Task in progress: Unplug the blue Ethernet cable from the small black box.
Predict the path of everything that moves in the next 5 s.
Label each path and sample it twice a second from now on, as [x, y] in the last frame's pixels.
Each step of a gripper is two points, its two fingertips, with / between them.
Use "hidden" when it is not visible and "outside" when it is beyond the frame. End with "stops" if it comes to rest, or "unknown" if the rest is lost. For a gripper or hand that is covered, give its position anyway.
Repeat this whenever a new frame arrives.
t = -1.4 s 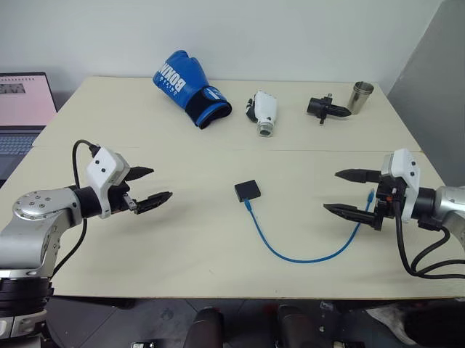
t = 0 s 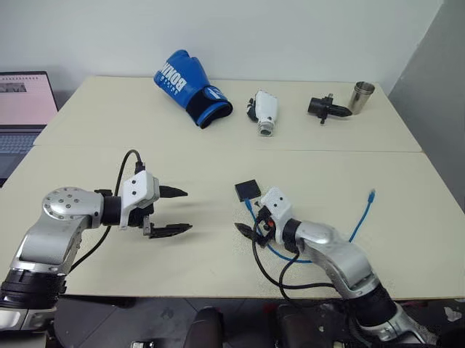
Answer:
small black box: [248, 191] [243, 186] [237, 180] [230, 179] [226, 183] [222, 186] stops
blue Ethernet cable: [311, 232] [316, 227] [321, 220] [324, 216] [323, 215] [322, 215] [321, 216] stops
left gripper: [188, 194]/[193, 226] [195, 192]/[200, 216] [204, 188]/[209, 203] [215, 184]/[220, 192] [219, 186]/[224, 193] [223, 188]/[228, 194] [227, 190]/[231, 196] stops
right gripper: [254, 203]/[234, 223] [255, 195]/[242, 209] [253, 187]/[248, 195] [249, 183]/[249, 189] [246, 186]/[246, 192] [242, 188]/[243, 195] [241, 187]/[240, 200] [248, 183]/[243, 199] [245, 188]/[239, 203] [238, 192]/[232, 206] [234, 191]/[229, 203]

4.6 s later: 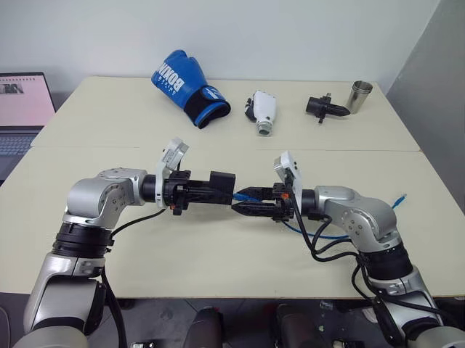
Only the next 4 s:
small black box: [222, 189] [223, 189] [223, 189] [224, 189] [211, 181] [210, 168] [187, 149] [176, 170] [172, 175]
blue Ethernet cable: [320, 219] [320, 219] [320, 220] [320, 220] [323, 225] [357, 211] [358, 212] stops
left gripper: [227, 191]/[230, 197] [228, 191]/[231, 197] [228, 191]/[231, 197] [229, 191]/[232, 197] [217, 183]/[219, 191] [216, 170]/[219, 176] [193, 149]/[196, 154] [180, 170]/[185, 175] [168, 170]/[190, 178]
right gripper: [236, 193]/[231, 207] [233, 191]/[229, 202] [236, 193]/[233, 198] [237, 194]/[235, 198] [255, 201]/[254, 204] [304, 167]/[302, 170] [284, 146]/[268, 169] [262, 171]/[252, 197] [262, 171]/[252, 197]

